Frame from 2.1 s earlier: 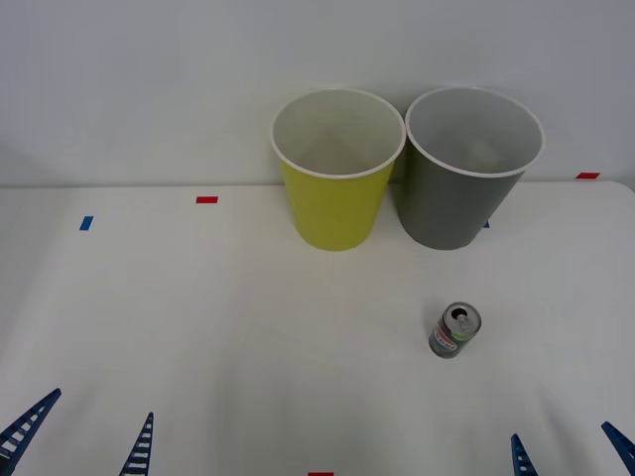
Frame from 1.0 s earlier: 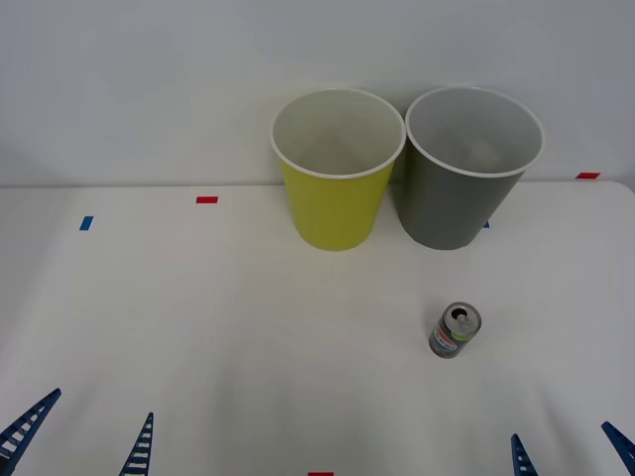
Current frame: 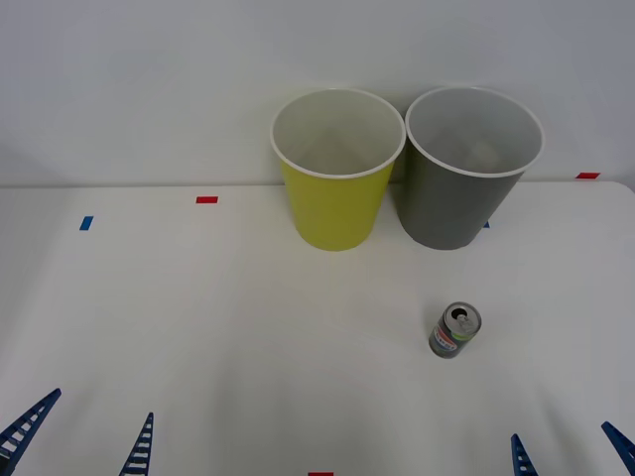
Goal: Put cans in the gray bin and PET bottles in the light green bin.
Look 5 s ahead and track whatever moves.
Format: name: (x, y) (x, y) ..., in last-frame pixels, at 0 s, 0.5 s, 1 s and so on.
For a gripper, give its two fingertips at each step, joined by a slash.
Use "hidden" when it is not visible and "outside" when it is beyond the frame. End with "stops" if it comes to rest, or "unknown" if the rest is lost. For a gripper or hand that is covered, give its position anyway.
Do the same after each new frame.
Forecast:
robot's right gripper: (520, 439)/(603, 426) (520, 439)/(603, 426) (511, 438)/(594, 427) (497, 454)/(579, 440) (471, 417)/(547, 405) (466, 377)/(539, 368) (450, 354)/(519, 344) (438, 334)/(503, 323) (433, 327)/(498, 316) (432, 319)/(496, 309) (445, 313)/(482, 307)

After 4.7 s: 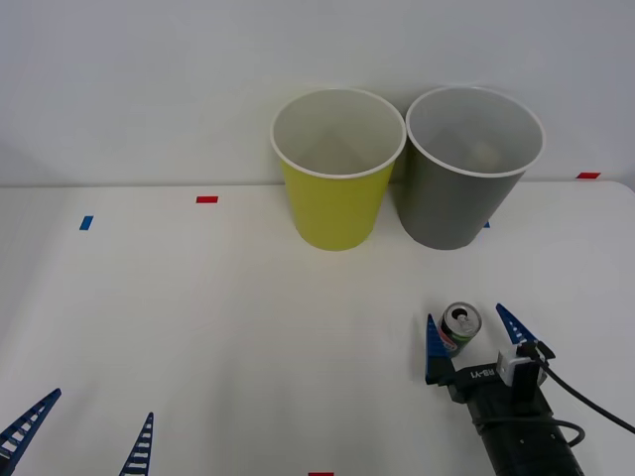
Pepsi can: (454, 330) (466, 331) (470, 332) (489, 315) (498, 291) (505, 265) (505, 219) (511, 187) (505, 151) (507, 74) (510, 37)
robot's right gripper: (431, 316)/(495, 306) (453, 312)/(472, 309) (460, 312)/(464, 312) (478, 291)/(481, 290) (481, 253)/(483, 253) (495, 235)/(496, 234) (496, 193)/(498, 193) (502, 159)/(504, 159) (497, 122)/(499, 122) (499, 40)/(501, 40) (501, 4)/(504, 4)

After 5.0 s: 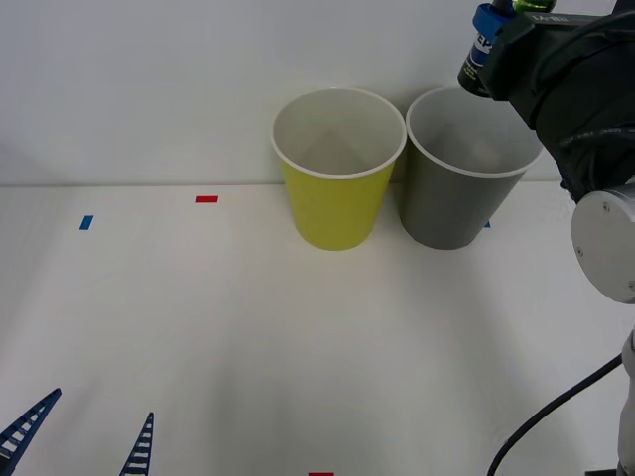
Pepsi can: (510, 37) (521, 24) (518, 27) (515, 31) (512, 33) hidden hidden hidden hidden hidden hidden
robot's right gripper: (501, 4)/(504, 4) outside outside outside outside outside outside outside (494, 56)/(589, 52) (496, 111)/(592, 104) (499, 150)/(594, 137)

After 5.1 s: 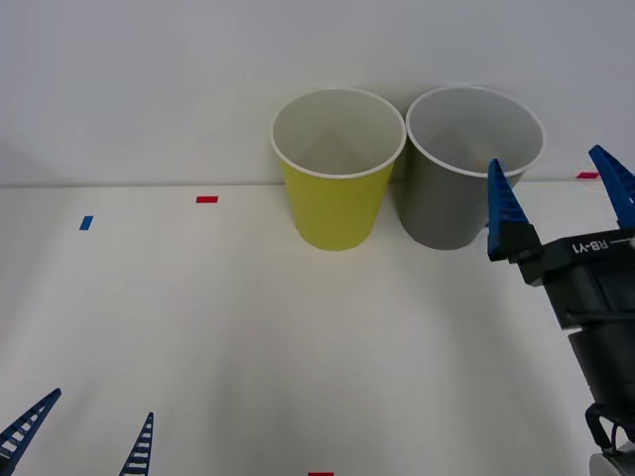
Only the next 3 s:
robot's right gripper: (499, 164)/(592, 151) (512, 266)/(594, 254) (546, 337)/(628, 332) (559, 389)/outside (564, 423)/outside stops

